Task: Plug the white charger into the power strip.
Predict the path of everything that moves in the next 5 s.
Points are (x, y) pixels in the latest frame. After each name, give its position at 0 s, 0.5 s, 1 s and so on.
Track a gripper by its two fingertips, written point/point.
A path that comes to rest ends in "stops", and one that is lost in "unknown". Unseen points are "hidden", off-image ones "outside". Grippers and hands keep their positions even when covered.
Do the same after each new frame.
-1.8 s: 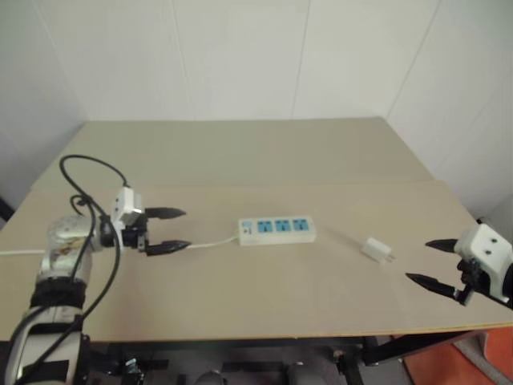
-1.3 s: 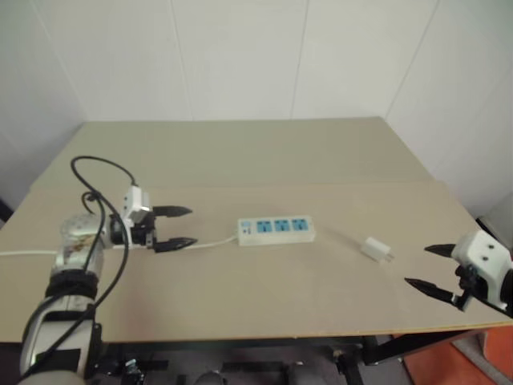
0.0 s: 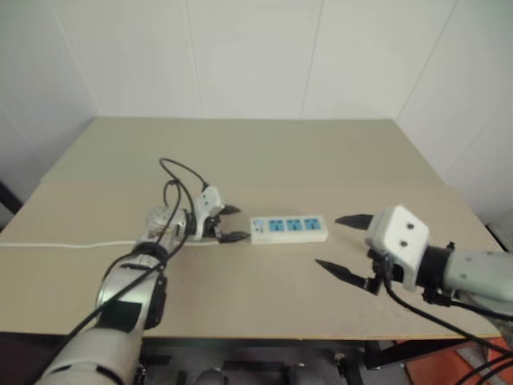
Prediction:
white power strip with blue sockets: (289, 229) (294, 231) (289, 232) (286, 227) (273, 238) (265, 249) stops
left gripper: (241, 210)/(251, 235) (256, 217)/(263, 241) (261, 221)/(269, 246) (253, 222)/(262, 246) (240, 235)/(251, 259) (232, 242)/(240, 271) (225, 237)/(231, 266) (224, 237)/(230, 266) (229, 239)/(235, 268) (235, 239)/(241, 268) (237, 241)/(242, 267)
right gripper: (334, 221)/(315, 259) (342, 224)/(321, 259) (351, 226)/(327, 259) (347, 232)/(324, 264) (336, 235)/(314, 265) (329, 238)/(309, 268) (331, 241)/(311, 271) stops

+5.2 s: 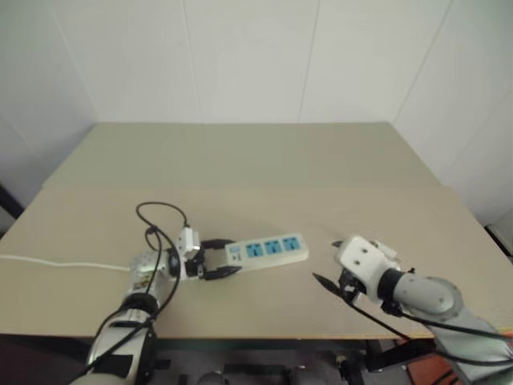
white power strip with blue sockets: (267, 252) (273, 265) (278, 269) (278, 269) (277, 269) (277, 269) (276, 269) (277, 273) stops
white charger: (383, 253) (383, 253) (383, 253) (383, 253) (360, 245) (332, 231) (304, 217) (261, 229) (259, 245) (262, 249) (264, 254)
left gripper: (237, 242)/(242, 267) (242, 249)/(244, 278) (247, 252)/(248, 282) (246, 252)/(247, 282) stops
right gripper: (331, 244)/(312, 273) (368, 217)/(357, 244) (375, 226)/(358, 245) (380, 237)/(362, 253) (358, 230)/(343, 245) (328, 217)/(317, 229) (297, 205)/(290, 213) (256, 214)/(250, 226) (254, 231)/(249, 245) (256, 236)/(252, 250) (258, 241)/(254, 255)

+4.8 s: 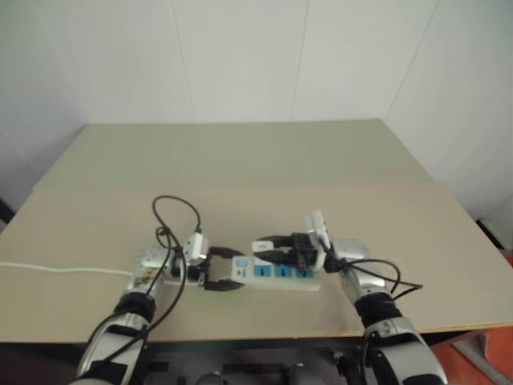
white charger: (263, 253) (266, 257) (267, 260) (265, 262) (263, 263) (264, 264) (265, 264) stops
left gripper: (244, 255)/(245, 285) (247, 256)/(248, 286) (247, 258)/(248, 288) (246, 260)/(247, 290) (244, 261)/(246, 291) (245, 262)/(246, 292) (242, 259)/(242, 289) (215, 242)/(213, 276) (188, 237)/(183, 273) stops
right gripper: (256, 240)/(252, 253) (260, 244)/(256, 258) (260, 248)/(256, 263) (257, 251)/(254, 266) (256, 252)/(253, 267) (260, 250)/(257, 272) (276, 245)/(274, 279) (320, 237)/(319, 272) (373, 235)/(374, 275) (375, 250)/(378, 291) (378, 255)/(381, 296)

